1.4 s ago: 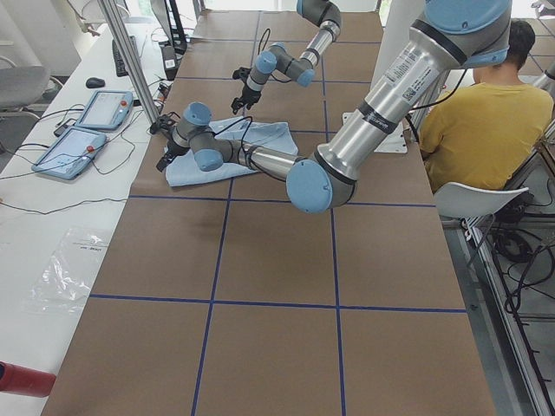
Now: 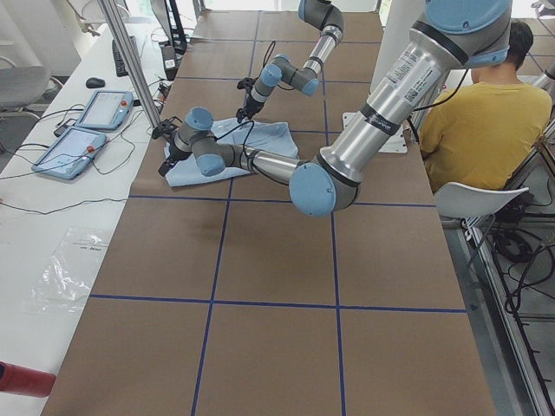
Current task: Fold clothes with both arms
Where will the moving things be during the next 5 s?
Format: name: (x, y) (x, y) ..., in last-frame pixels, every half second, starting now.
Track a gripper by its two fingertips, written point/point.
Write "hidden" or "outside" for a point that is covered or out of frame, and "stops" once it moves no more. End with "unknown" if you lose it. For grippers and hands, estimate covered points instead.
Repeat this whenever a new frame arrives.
light blue shirt: (230, 152) (230, 152) (230, 152) (232, 149) (235, 145) (243, 135) (250, 127) stops
robot's left gripper: (163, 175)/(176, 161) (164, 177)/(178, 163) (164, 178)/(178, 164) (164, 178)/(178, 164) (165, 178)/(179, 164) (171, 175)/(184, 161) (185, 170)/(198, 156) (192, 167)/(204, 152) (192, 169)/(204, 154) stops
robot's right gripper: (239, 123)/(249, 120) (238, 124)/(248, 120) (239, 124)/(248, 120) (243, 121)/(244, 121) (245, 118)/(245, 117) (262, 103)/(262, 103) (267, 97)/(268, 97) (263, 100)/(269, 91) (275, 114)/(279, 99) (264, 109)/(268, 96) (250, 104)/(251, 92)

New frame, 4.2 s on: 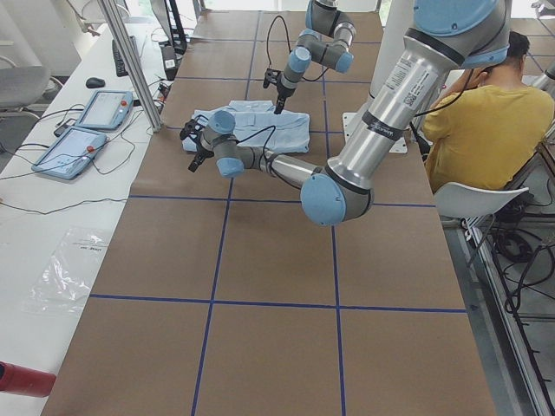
robot's right gripper: (275, 114)/(279, 100) (256, 106)/(260, 93) (255, 105)/(254, 91) (273, 115)/(267, 99) (283, 126)/(275, 110) (289, 131)/(280, 116) (292, 130)/(284, 115) (291, 126)/(283, 111) (288, 119)/(281, 105) (285, 105)/(284, 104) (283, 108)/(282, 107)

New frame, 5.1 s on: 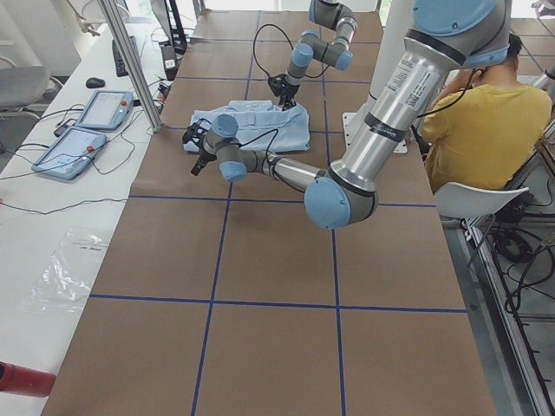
robot's right gripper: (283, 111)/(281, 107) (287, 115)/(280, 107) (292, 118)/(284, 111) (292, 118)/(289, 115) (286, 107)/(286, 107) (291, 95)/(291, 95) (294, 103)/(295, 97) (280, 105)/(279, 91) (278, 116)/(273, 103) (281, 119)/(274, 106) (265, 103)/(259, 91)

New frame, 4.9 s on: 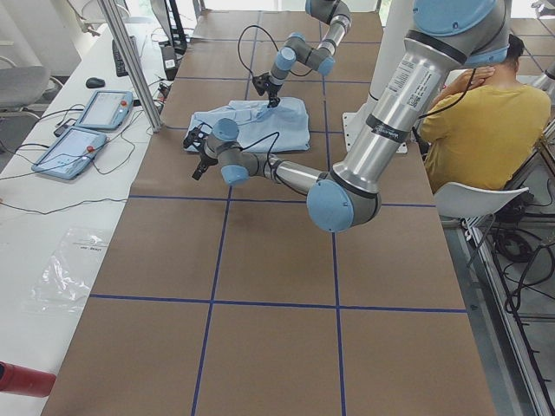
robot's left gripper: (196, 177)/(208, 162) (196, 177)/(208, 161) (197, 175)/(208, 158) (198, 174)/(209, 158) (200, 178)/(211, 161) (202, 183)/(212, 166) stops
robot's right gripper: (269, 108)/(263, 96) (266, 88)/(261, 76) (266, 84)/(262, 70) (248, 102)/(245, 87) (243, 114)/(238, 100) (250, 118)/(245, 110) (246, 114)/(242, 109) (244, 116)/(240, 111) (245, 118)/(241, 112) (244, 115)/(244, 115) (239, 108)/(239, 108)

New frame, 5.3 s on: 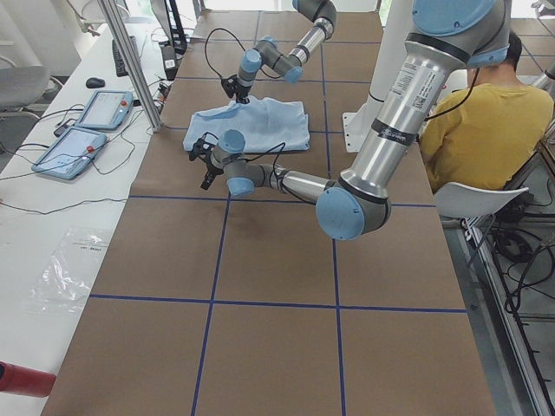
robot's left gripper: (204, 186)/(214, 168) (204, 183)/(214, 166) (212, 170)/(221, 152) (251, 147)/(257, 129) (287, 145)/(290, 129) (296, 150)/(298, 136) (297, 147)/(297, 143) (295, 144)/(295, 143) stops
robot's right gripper: (240, 99)/(240, 99) (244, 95)/(244, 94) (243, 94)/(241, 85) (255, 78)/(256, 69) (260, 70)/(263, 63) (261, 70)/(263, 63) (261, 71)/(264, 64) (270, 80)/(276, 74) (289, 99)/(299, 95) (297, 111)/(309, 106) (298, 119)/(310, 114)

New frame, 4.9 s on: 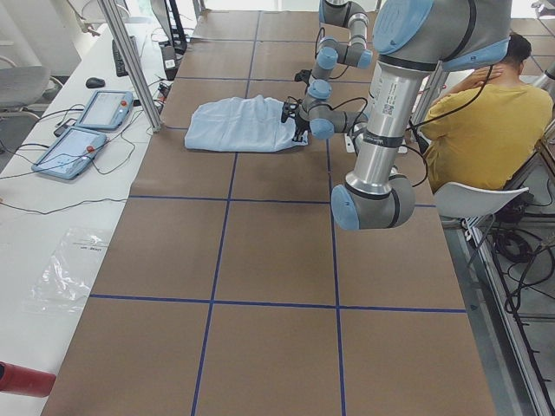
robot's left gripper: (294, 141)/(294, 141) (294, 140)/(294, 140) (294, 140)/(294, 140) (294, 139)/(294, 139) (296, 135)/(296, 134) (302, 121)/(302, 121) (309, 106)/(309, 106) (268, 112)/(268, 112) (233, 125)/(233, 125) (220, 140)/(220, 140) (212, 144)/(217, 134)
robot's right gripper: (298, 117)/(310, 112) (296, 121)/(308, 116) (296, 121)/(305, 118) (295, 120)/(300, 118) (292, 115)/(292, 115) (301, 100)/(301, 100) (305, 87)/(306, 87) (280, 90)/(280, 90) (246, 98)/(246, 98) (223, 107)/(226, 107) (212, 105)/(223, 100)

